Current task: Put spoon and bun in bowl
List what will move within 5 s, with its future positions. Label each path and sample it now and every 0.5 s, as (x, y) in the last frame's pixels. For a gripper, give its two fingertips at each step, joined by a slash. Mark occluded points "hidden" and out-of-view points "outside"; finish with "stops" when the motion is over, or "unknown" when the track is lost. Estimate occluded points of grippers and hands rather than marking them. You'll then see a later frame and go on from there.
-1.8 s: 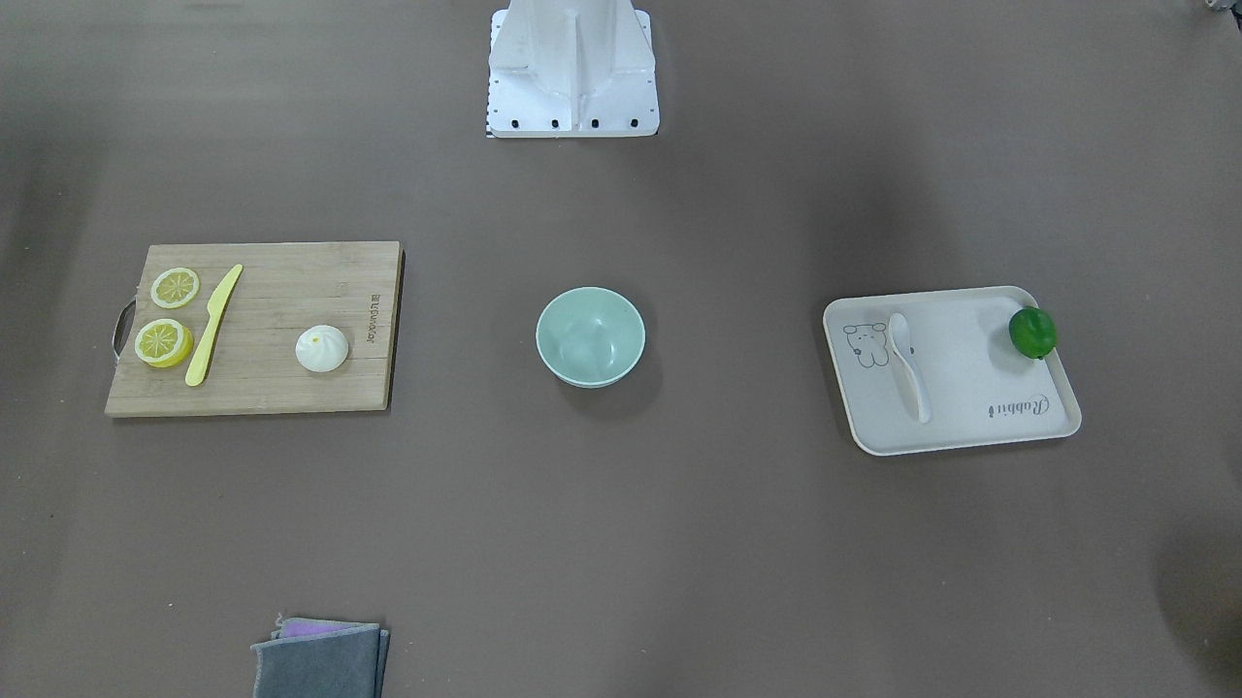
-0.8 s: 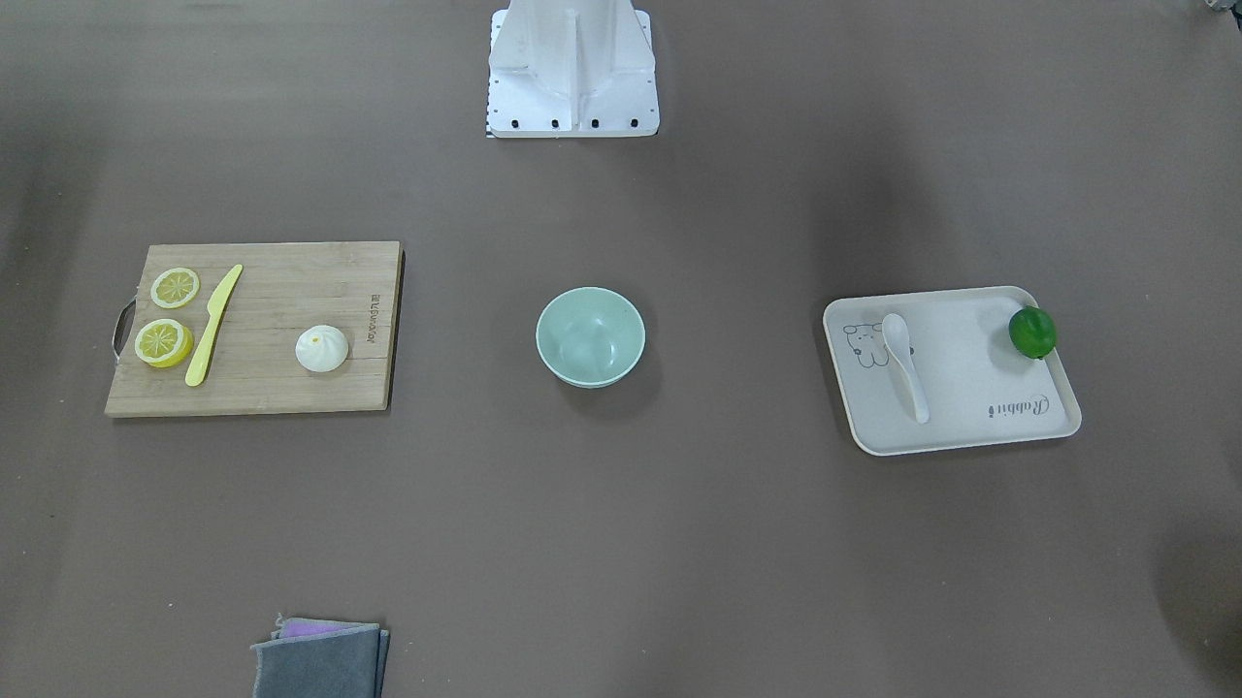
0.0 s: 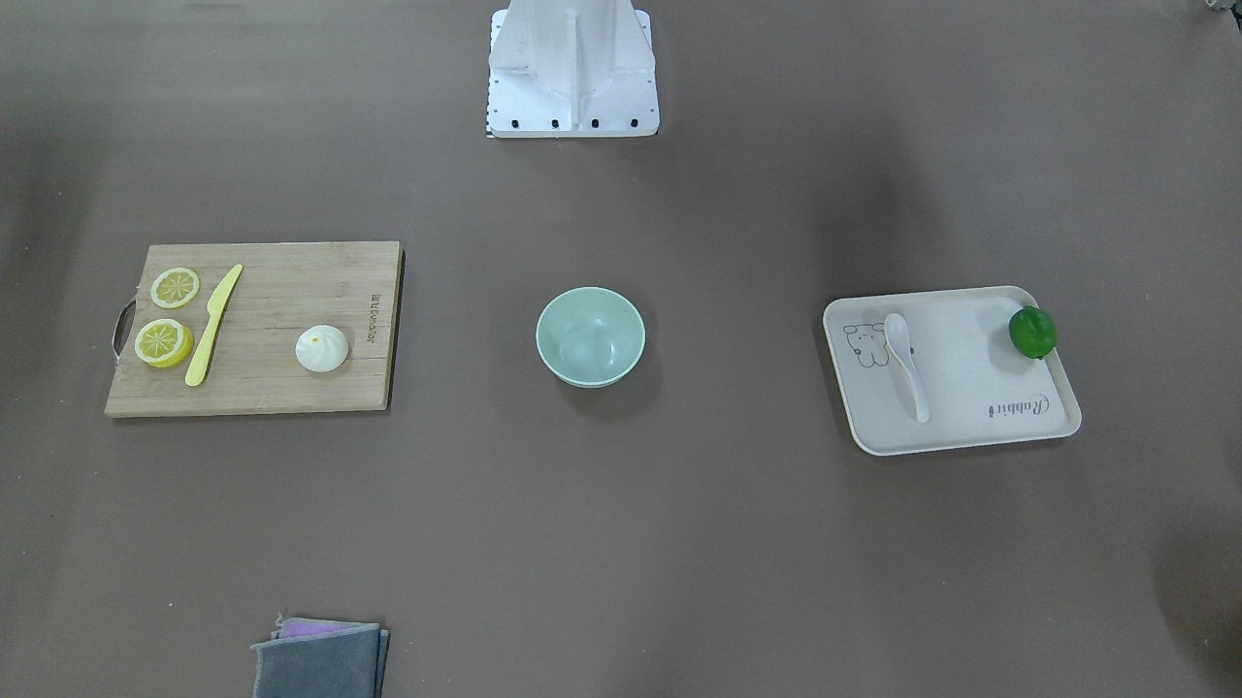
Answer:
white spoon: (906, 364) (906, 364) (906, 364) (906, 364) (906, 364) (906, 364) (906, 364) (886, 363) (791, 353) (705, 350) (629, 352)
robot's left gripper: outside outside outside/(1232, 263) (1116, 339)/(1048, 338) (990, 372)/(930, 372) (945, 382)/(893, 382) (932, 381)/(889, 381) (911, 382)/(899, 382) (825, 380)/(814, 379) (681, 363)/(669, 362) (613, 367)/(601, 366)
robot's right gripper: outside outside outside outside (183, 319)/(109, 338) (253, 315)/(181, 331) (267, 315)/(196, 331) (274, 317)/(203, 333) (309, 335)/(237, 350) (356, 355)/(286, 367) (368, 350)/(299, 362)

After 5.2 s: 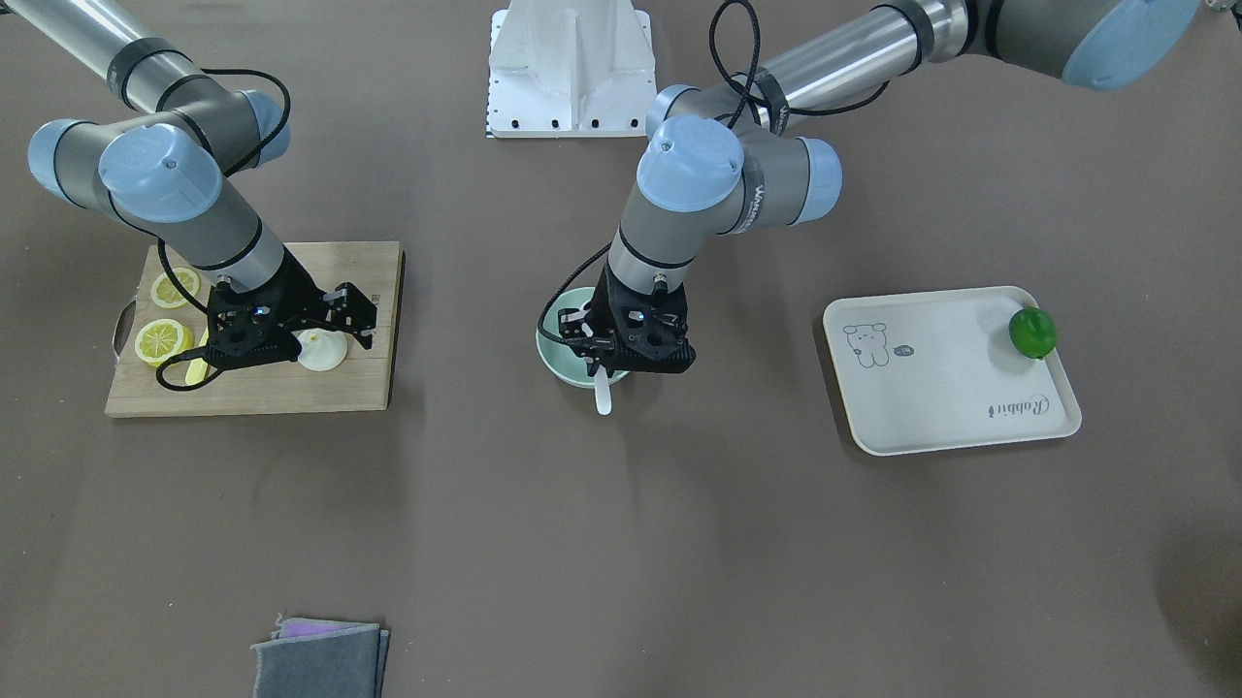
white bun: (322, 349) (319, 349) (373, 338) (465, 320) (558, 301) (587, 312) (596, 331) stops
robot's left gripper: (607, 373)/(595, 372) (606, 385)/(593, 384) (632, 381)/(564, 376) (690, 382)/(616, 374) (922, 366)/(851, 347) (1007, 356)/(937, 336) (1017, 353)/(948, 334) (1147, 363)/(1069, 345) outside outside outside
robot's right gripper: (366, 348)/(298, 360) (354, 351)/(291, 361) (331, 358)/(307, 362) (390, 343)/(372, 346) (557, 305)/(548, 305) (608, 313)/(596, 313) (574, 323)/(516, 323) (269, 320)/(188, 327) outside outside outside

